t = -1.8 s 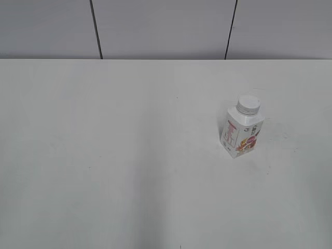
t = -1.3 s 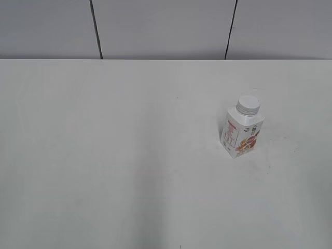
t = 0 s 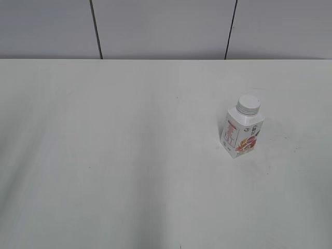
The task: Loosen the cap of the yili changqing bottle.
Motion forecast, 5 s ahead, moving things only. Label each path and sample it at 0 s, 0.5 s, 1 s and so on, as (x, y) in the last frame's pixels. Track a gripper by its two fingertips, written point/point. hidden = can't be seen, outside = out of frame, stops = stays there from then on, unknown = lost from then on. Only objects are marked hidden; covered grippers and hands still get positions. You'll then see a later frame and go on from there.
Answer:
white yogurt drink bottle: (242, 130) (242, 130) (242, 130) (242, 130) (242, 130) (242, 130) (242, 130) (242, 130) (242, 129) (229, 121) (188, 113)
white bottle cap: (248, 103) (248, 103) (248, 103) (248, 103) (248, 103) (248, 103) (248, 103) (248, 103) (248, 102) (233, 93) (190, 86)
robot's left gripper: outside (5, 13)/(31, 21) (113, 83)/(129, 94) (163, 95)/(172, 115) (198, 104)/(206, 128) (222, 114)/(231, 136) (232, 118)/(243, 138) (244, 120)/(258, 138) (246, 123)/(258, 137) (244, 123)/(253, 137) (191, 106)/(197, 119)

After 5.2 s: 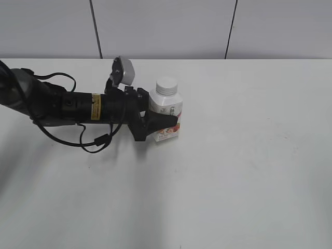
white yogurt drink bottle: (165, 112) (155, 122) (155, 124) stops
white bottle cap: (167, 85) (156, 96) (154, 99) stops
robot's left gripper: (173, 108)/(178, 120) (161, 117)/(164, 131) (162, 121)/(164, 135) stops
robot's right gripper: outside outside outside outside outside outside outside (317, 104)/outside (209, 69)/(237, 74) (162, 82)/(189, 89) (140, 84)/(167, 91)

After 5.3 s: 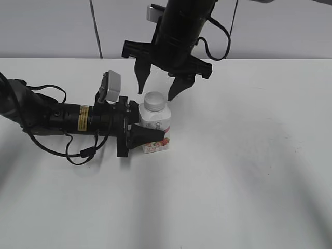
robot's right gripper: (141, 92)/(167, 98) (140, 97)/(165, 102) (140, 101)/(165, 106) (144, 104)/(164, 106) (145, 110)/(162, 105) (153, 114)/(159, 101) (159, 115)/(158, 100) (160, 115)/(158, 100) (162, 115)/(156, 100) (162, 114)/(154, 99) (163, 111)/(154, 97)

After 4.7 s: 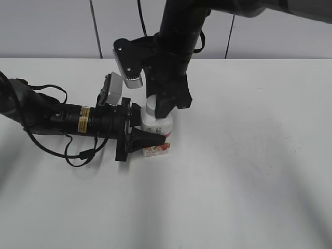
white bottle cap: (157, 103) (159, 97) (164, 85) (194, 79) (255, 80) (291, 110) (294, 118) (292, 123) (291, 124) stops
robot's right gripper: (162, 113)/(154, 99) (164, 110)/(155, 95) (163, 95)/(156, 79) (186, 80)/(193, 67) (249, 72)/(264, 67) (282, 114)/(298, 113) (284, 118)/(301, 118) (282, 126)/(298, 125) (281, 127)/(302, 127) (280, 114)/(301, 114) (279, 112)/(300, 113)

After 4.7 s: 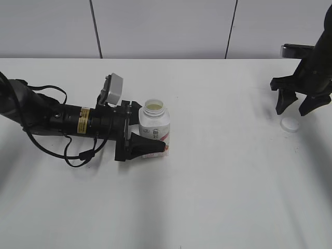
robot's left gripper: (164, 126)/(165, 145) (164, 116)/(164, 136) (164, 81)/(164, 102) (107, 9)/(125, 27) (36, 15)/(64, 23) outside/(20, 41) outside/(27, 57) outside/(34, 61) outside outside outside
robot's right gripper: (279, 113)/(300, 113) (280, 110)/(301, 110) (286, 87)/(308, 88) (296, 69)/(320, 71) (306, 52)/(330, 54) (315, 37)/outside (315, 37)/outside (322, 29)/outside outside outside outside

